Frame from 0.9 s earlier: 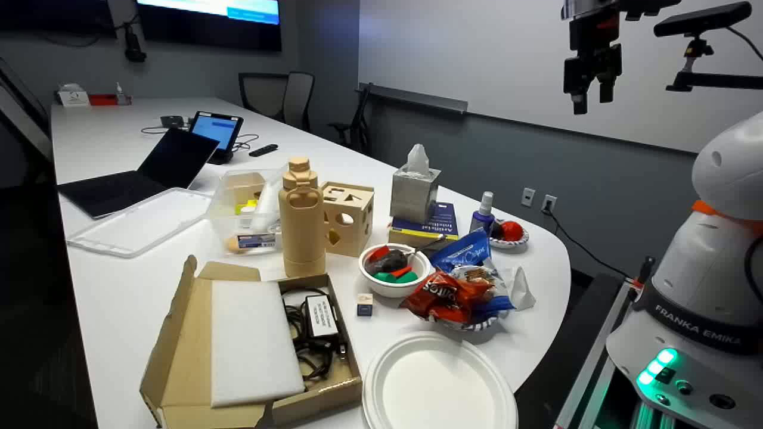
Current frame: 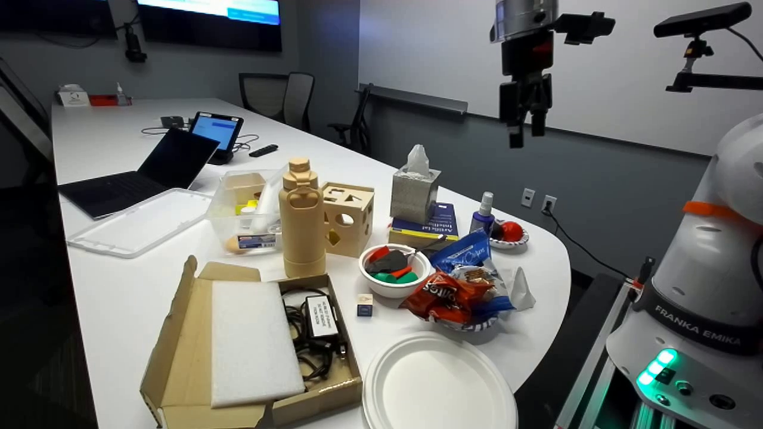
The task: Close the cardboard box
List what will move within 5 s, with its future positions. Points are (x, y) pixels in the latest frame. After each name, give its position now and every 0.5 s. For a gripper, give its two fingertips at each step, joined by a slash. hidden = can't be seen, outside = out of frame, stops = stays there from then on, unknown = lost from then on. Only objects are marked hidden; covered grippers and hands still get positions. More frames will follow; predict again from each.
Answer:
gripper: (538, 135)/(519, 147) (458, 182)/(424, 201) (386, 204)/(341, 228) (346, 235)/(293, 263) (306, 254)/(244, 282) (259, 275)/(188, 305) (230, 286)/(155, 311) (225, 304)/(151, 329) (224, 328)/(150, 360) (232, 337)/(162, 373) (242, 319)/(183, 355)

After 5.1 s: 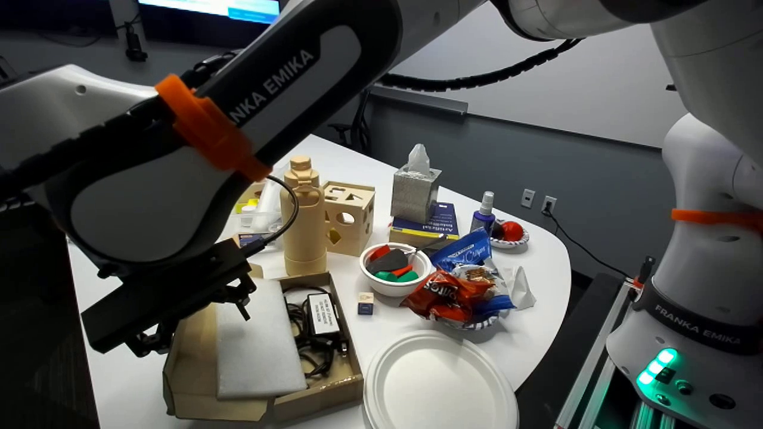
brown cardboard box: (260, 346) (264, 343) (277, 339) (300, 337) (311, 333) (317, 335) (320, 343) (323, 348) (325, 351) (330, 351) (336, 350)
gripper: (244, 314)/(187, 350) (247, 291)/(194, 326) (257, 264)/(213, 293) (281, 248)/(251, 271) (315, 226)/(287, 249) (350, 228)/(314, 263) (364, 249)/(330, 287) (367, 272)/(334, 309) (372, 284)/(339, 321) (376, 287)/(344, 326) (381, 289)/(349, 328)

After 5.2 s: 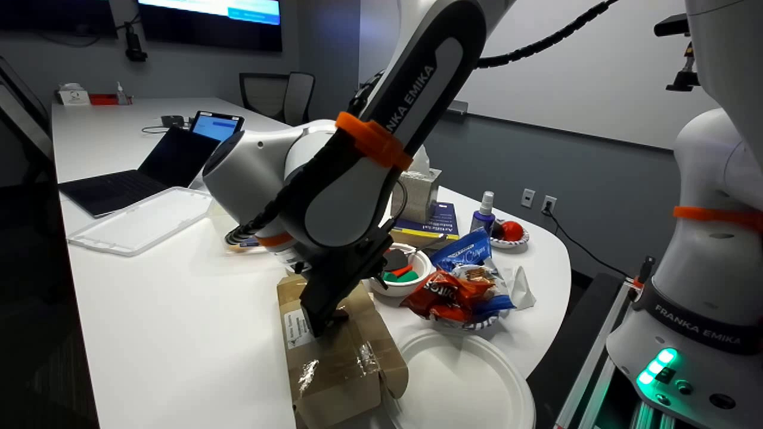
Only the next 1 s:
gripper: (382, 286)/(350, 324) (380, 259)/(346, 293) (376, 231)/(337, 261)

